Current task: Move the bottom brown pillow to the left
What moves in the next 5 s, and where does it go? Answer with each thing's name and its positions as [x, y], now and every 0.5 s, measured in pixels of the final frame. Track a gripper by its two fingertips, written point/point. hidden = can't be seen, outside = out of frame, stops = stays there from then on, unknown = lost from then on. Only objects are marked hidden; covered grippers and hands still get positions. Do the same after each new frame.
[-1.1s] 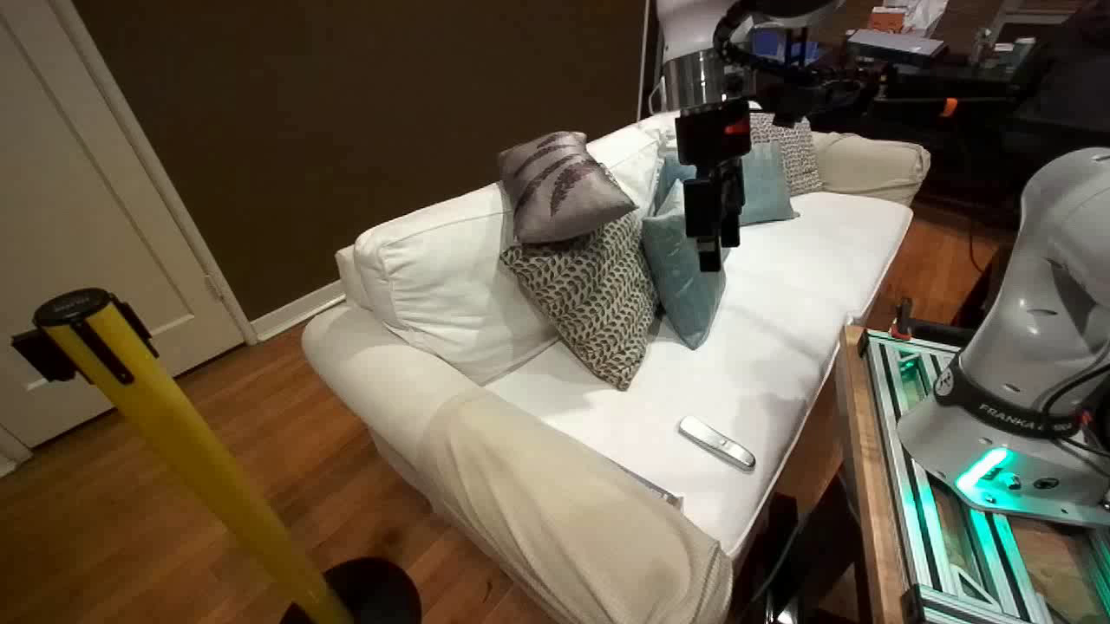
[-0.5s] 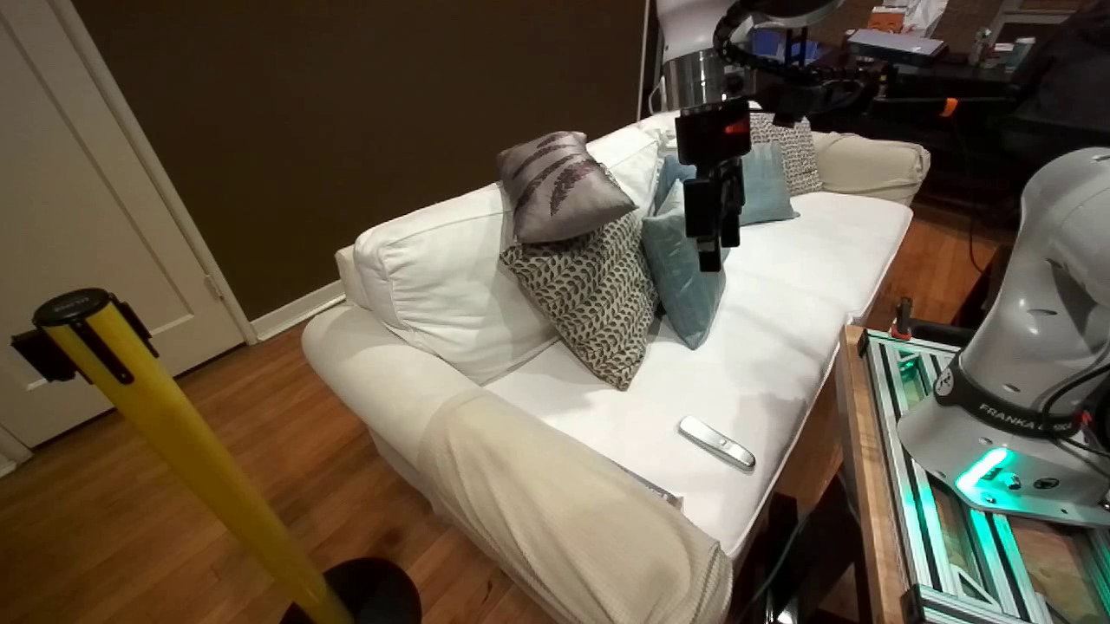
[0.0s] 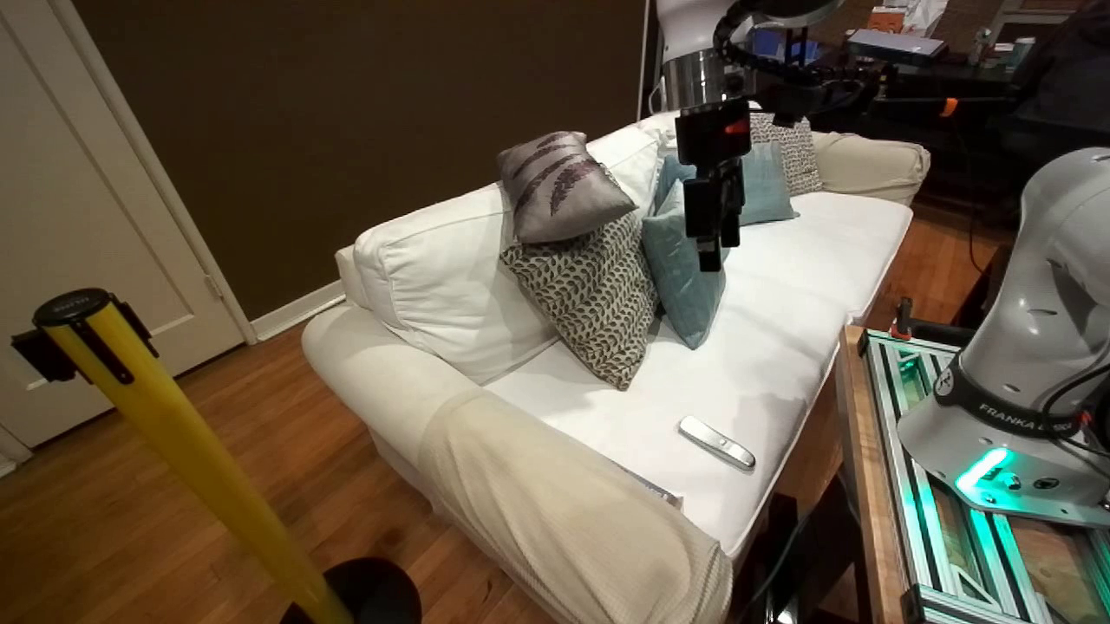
gripper: [729, 246]/[712, 270] [676, 251]/[646, 273] [625, 254]/[584, 274] [601, 262]/[559, 280] [571, 303]/[529, 319] [563, 284]/[525, 300] [561, 283]/[523, 300] [556, 277]/[521, 293] [551, 274]/[521, 290] [547, 276]/[535, 283] [539, 283]/[534, 286]

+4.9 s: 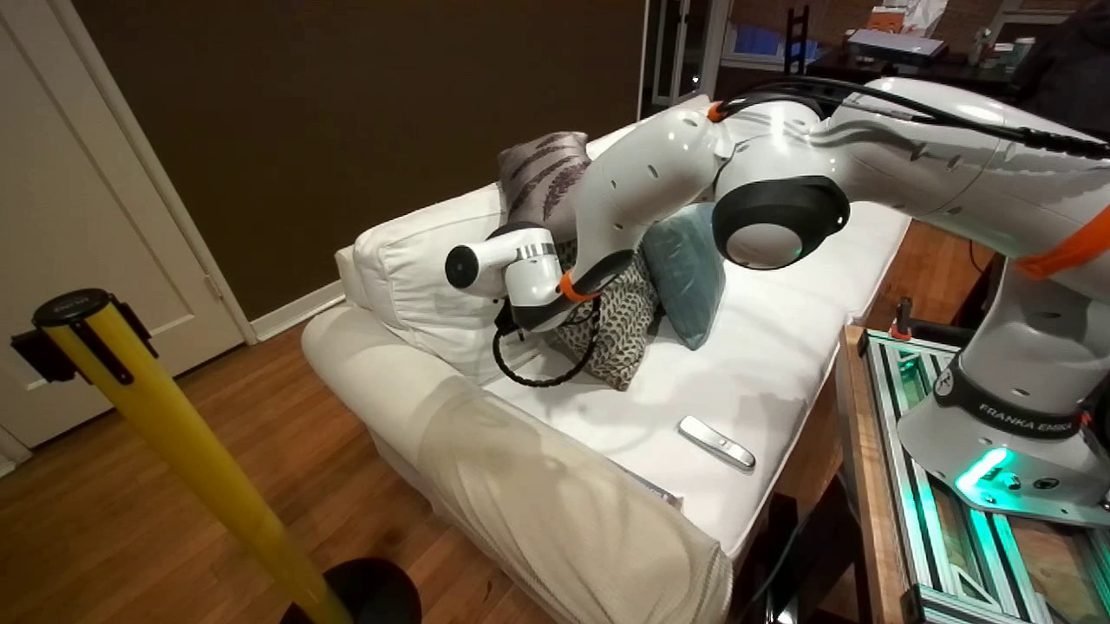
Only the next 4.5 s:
brown patterned pillow: [590, 288] [584, 295] [569, 329] [564, 345] [559, 360] [553, 365] [548, 367] stops
purple satin pillow: [558, 187] [546, 191] [519, 201] [506, 216] [494, 230] [495, 233] stops
gripper: [541, 282]/[536, 284] [533, 297]/[529, 300] [519, 322]/[513, 326] [500, 346]/[495, 351] [505, 350]/[501, 355] [513, 355]/[511, 360] [488, 366]/[484, 386] [491, 290]/[466, 318] [552, 225]/[524, 250] [568, 220]/[539, 245]

